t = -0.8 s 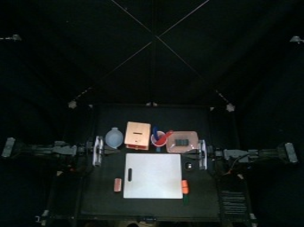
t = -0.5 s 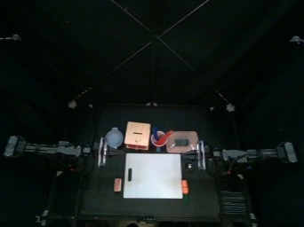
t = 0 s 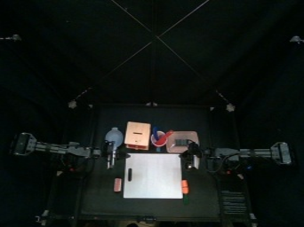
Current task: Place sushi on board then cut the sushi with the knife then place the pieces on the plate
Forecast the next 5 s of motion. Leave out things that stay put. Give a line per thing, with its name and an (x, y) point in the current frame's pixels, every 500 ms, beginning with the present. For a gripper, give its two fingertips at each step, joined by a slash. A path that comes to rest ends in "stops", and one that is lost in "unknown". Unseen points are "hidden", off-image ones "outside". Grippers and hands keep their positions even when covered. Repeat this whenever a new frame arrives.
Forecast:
dark green sushi roll: (182, 142) (182, 142) (182, 142) (182, 142) (182, 142) (182, 142) (181, 146) (174, 154) (168, 159) (165, 163) (165, 166)
robot's left gripper: (128, 156)/(128, 156) (133, 159)/(133, 159) stops
robot's right gripper: (182, 157)/(182, 156) (186, 148)/(188, 145) (185, 147)/(188, 137) (185, 146)/(187, 136) (184, 147)/(186, 137) (185, 147)/(186, 139) (184, 153)/(186, 145) (177, 161)/(180, 155) (170, 164)/(174, 158) (167, 167)/(171, 162) (167, 171)/(172, 166)

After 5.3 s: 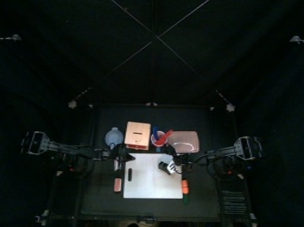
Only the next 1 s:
robot's right gripper: (167, 171)/(173, 166) (166, 173)/(172, 168) (160, 173)/(167, 170)

